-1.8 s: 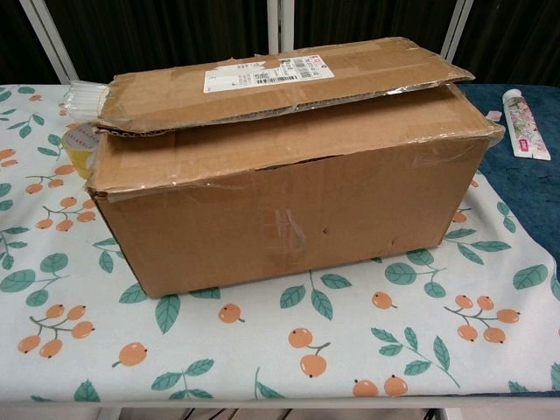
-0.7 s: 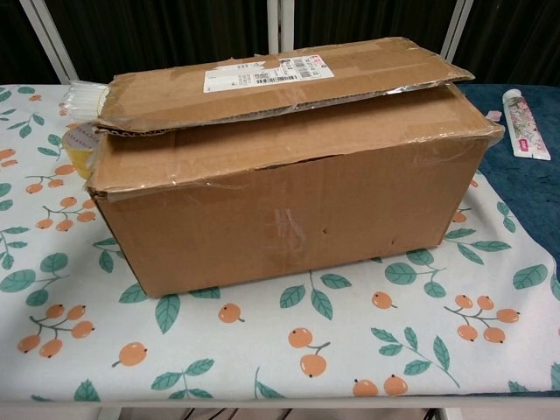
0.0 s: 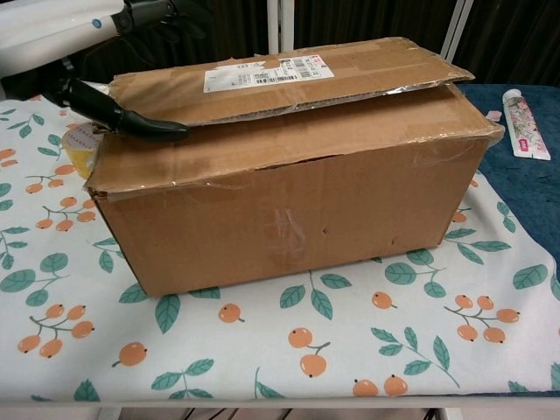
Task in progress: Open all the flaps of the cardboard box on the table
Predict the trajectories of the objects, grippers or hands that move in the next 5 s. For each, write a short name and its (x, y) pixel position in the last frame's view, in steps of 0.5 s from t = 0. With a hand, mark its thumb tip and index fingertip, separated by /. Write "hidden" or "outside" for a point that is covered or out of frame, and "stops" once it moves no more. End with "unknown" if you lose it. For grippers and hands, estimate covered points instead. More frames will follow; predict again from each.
brown cardboard box: (287, 165) (284, 161) (282, 157) (282, 154) (282, 155) (282, 157) (282, 157) (282, 157) (282, 157) (285, 159) (288, 155)
left robot hand: (187, 132)/(203, 37) (182, 119)/(178, 27) (172, 85)/(154, 15) (154, 3)/(144, 0) outside outside outside outside outside outside outside
right robot hand: outside outside outside outside outside outside outside outside (294, 36)/(261, 57) (292, 27)/(266, 50) (293, 10)/(271, 39)

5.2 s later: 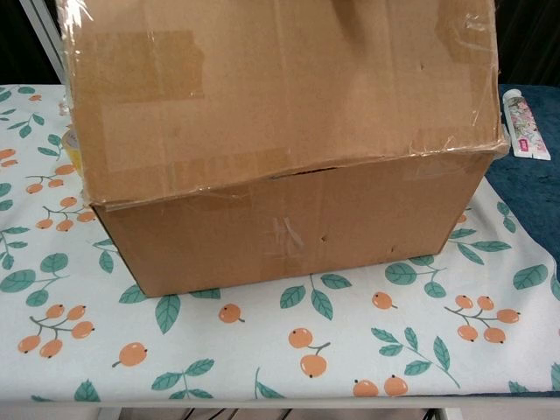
brown cardboard box: (287, 149) (285, 144) (288, 175) (295, 192) (295, 192) (295, 192) (321, 189) (334, 186) (333, 186) (329, 190) (329, 190)
right robot hand: outside outside outside outside (341, 40)/(288, 77) (335, 81)/(297, 119) (376, 10)/(344, 58) outside outside outside (431, 53)/(391, 4)

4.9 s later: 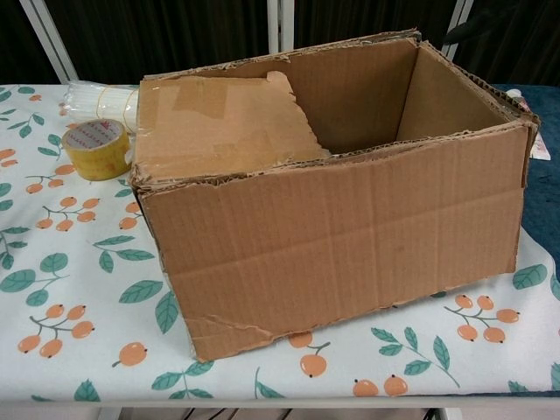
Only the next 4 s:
brown cardboard box: (329, 190) (329, 190) (322, 190) (304, 189) (304, 190) (296, 188) (299, 191) stops
right robot hand: (445, 40)/(411, 0) (375, 106)/(309, 22) (322, 134)/(237, 26) (278, 93)/(188, 0) outside (42, 3)/(9, 0) outside outside outside

